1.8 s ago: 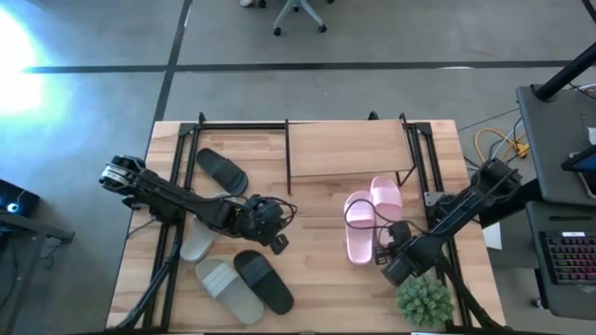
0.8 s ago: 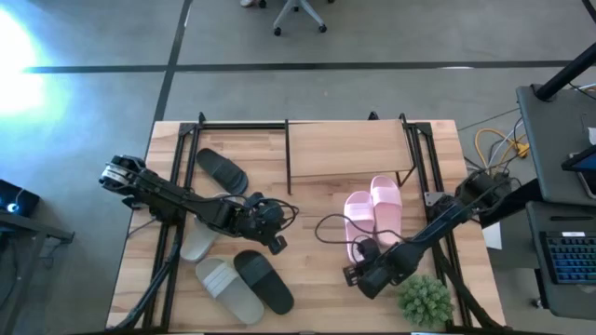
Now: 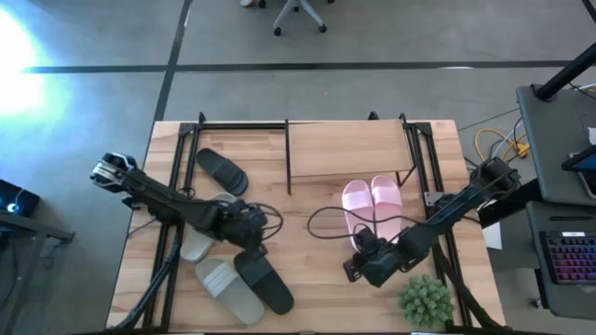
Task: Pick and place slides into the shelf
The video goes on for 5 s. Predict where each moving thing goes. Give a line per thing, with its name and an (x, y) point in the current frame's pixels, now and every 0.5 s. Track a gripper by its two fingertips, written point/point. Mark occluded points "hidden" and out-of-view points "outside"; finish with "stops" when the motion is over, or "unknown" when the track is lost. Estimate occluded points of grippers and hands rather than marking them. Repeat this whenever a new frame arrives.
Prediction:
robot's left gripper: (263, 232)/(264, 233) (241, 251)/(244, 258) (233, 270)/(235, 274) (221, 293)/(223, 297) (217, 304)/(220, 308) (215, 297)/(218, 301) (219, 295)/(223, 298) (216, 289)/(220, 292) (218, 293)/(222, 296) (214, 290)/(218, 294) (216, 287)/(219, 291)
robot's right gripper: (348, 262)/(348, 262) (343, 264)/(348, 261) (339, 267)/(346, 260) (339, 267)/(346, 260) (335, 262)/(341, 254) (335, 262)/(341, 254) (339, 269)/(345, 261) stops

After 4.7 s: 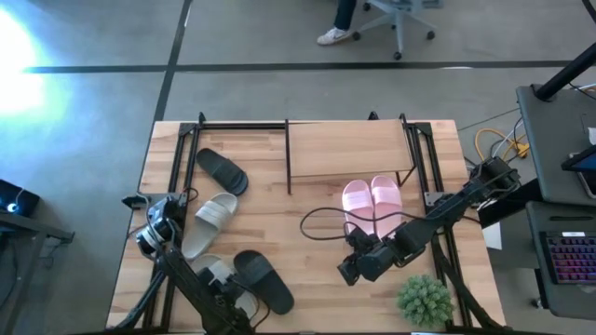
robot's left gripper: (215, 289)/(218, 293) (225, 284)/(227, 289) (277, 289)/(280, 293) (263, 316)/(264, 318) (259, 313)/(259, 313) (266, 296)/(266, 296) (255, 248)/(255, 248) (249, 216)/(249, 216) (226, 210)/(226, 210) (203, 240)/(203, 240) (193, 273)/(193, 273)
robot's right gripper: (338, 267)/(345, 261) (338, 268)/(345, 261) (341, 274)/(349, 269) (324, 293)/(330, 289) (321, 298)/(327, 294) (318, 299)/(323, 294) (314, 288)/(318, 278) (297, 260)/(300, 249) (288, 235)/(292, 225) (286, 234)/(290, 224) (285, 250)/(288, 240)

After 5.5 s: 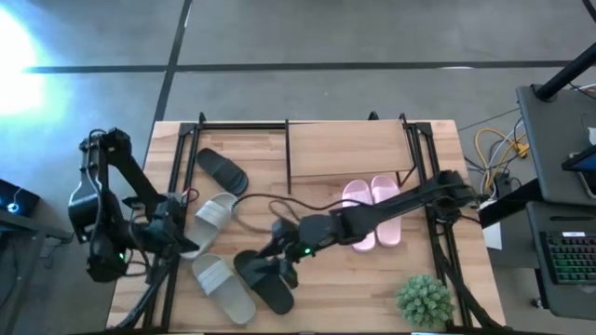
robot's left gripper: (199, 250)/(199, 250) (191, 247)/(191, 247) (188, 268)/(188, 268) (194, 294)/(194, 294) (204, 308)/(204, 308) (212, 302)/(212, 302) (212, 300)/(212, 300) (211, 286)/(211, 294) (211, 274)/(214, 284) (216, 281)/(220, 291) (215, 278)/(219, 289)
robot's right gripper: (255, 267)/(255, 255) (273, 246)/(277, 233) (299, 241)/(304, 229) (311, 220)/(319, 209) (317, 204)/(324, 193) (316, 196)/(323, 185) (317, 197)/(323, 186) (319, 205)/(325, 194) (320, 212)/(326, 201) (320, 216)/(328, 206) (320, 216)/(328, 206)

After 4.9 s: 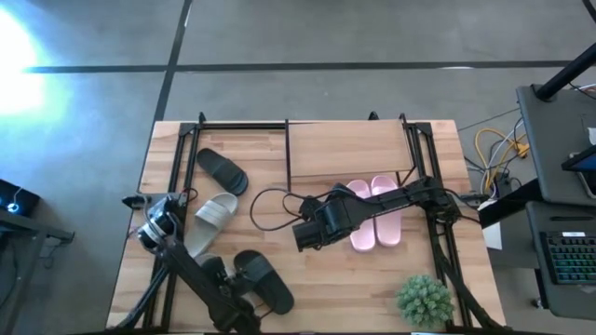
gray slide: (224, 289) (224, 289) (224, 288) (224, 286) (248, 272) (287, 226) (315, 175) (335, 143) (352, 145) (348, 135) (348, 143)
robot's left gripper: (215, 279)/(219, 289) (217, 277)/(220, 286) (214, 276)/(215, 280) (215, 277)/(215, 277) (245, 261)/(245, 261) (282, 196)/(282, 196) (315, 147)/(315, 147) (334, 122)/(334, 122) (353, 124)/(353, 124) (350, 122)/(350, 122) (351, 124)/(352, 130)
robot's right gripper: (320, 216)/(328, 206) (320, 217)/(328, 206) (320, 217)/(328, 206) (322, 215)/(328, 205) (351, 203)/(357, 195) (382, 197)/(387, 193) (401, 170)/(404, 167) (423, 143)/(425, 142) (421, 147)/(423, 146) (416, 154)/(419, 152) (416, 154)/(419, 153)

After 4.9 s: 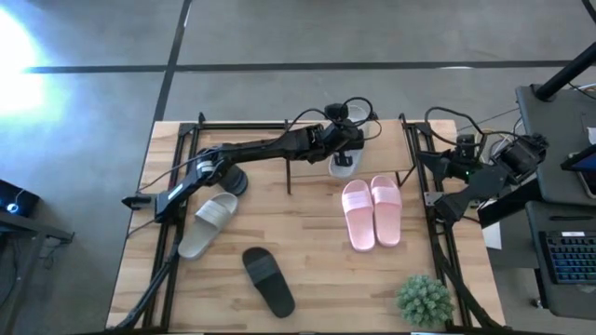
gray slide: (348, 141) (346, 149) (343, 148) (337, 145) (331, 143) (329, 141) (336, 140) (342, 139) stops
robot's left gripper: (352, 124)/(352, 128) (347, 126)/(348, 135) (339, 124)/(340, 133) (329, 130)/(331, 139) (314, 132)/(314, 133) (309, 142)/(309, 142) (326, 147)/(326, 147) (321, 146)/(321, 146) (298, 140)/(298, 140) (242, 168)/(243, 171) (210, 203)/(210, 213)
robot's right gripper: (416, 154)/(419, 153) (416, 154)/(419, 153) (415, 159)/(417, 157) (415, 159)/(417, 157) (415, 159)/(417, 157) (415, 159)/(418, 157) (415, 159)/(418, 158) (415, 159)/(417, 158) (405, 165)/(407, 163) (398, 170)/(401, 167) (400, 170)/(403, 168)

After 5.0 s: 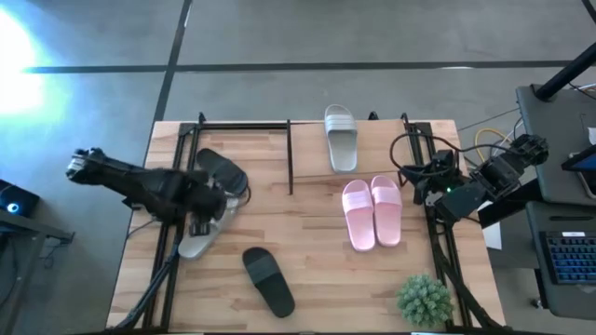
gray slide: (209, 225) (209, 225) (210, 224) (212, 222) (230, 203) (260, 171) (291, 145) (302, 141) (307, 136) (313, 138) (320, 144)
robot's left gripper: (210, 203)/(210, 213) (206, 217)/(205, 227) (210, 215)/(209, 224) (219, 212)/(219, 219) (222, 212)/(222, 212) (243, 173)/(243, 173) (291, 127)/(291, 127) (305, 128)/(305, 128) (312, 122)/(312, 122) (313, 116)/(315, 119) (308, 121)/(312, 127)

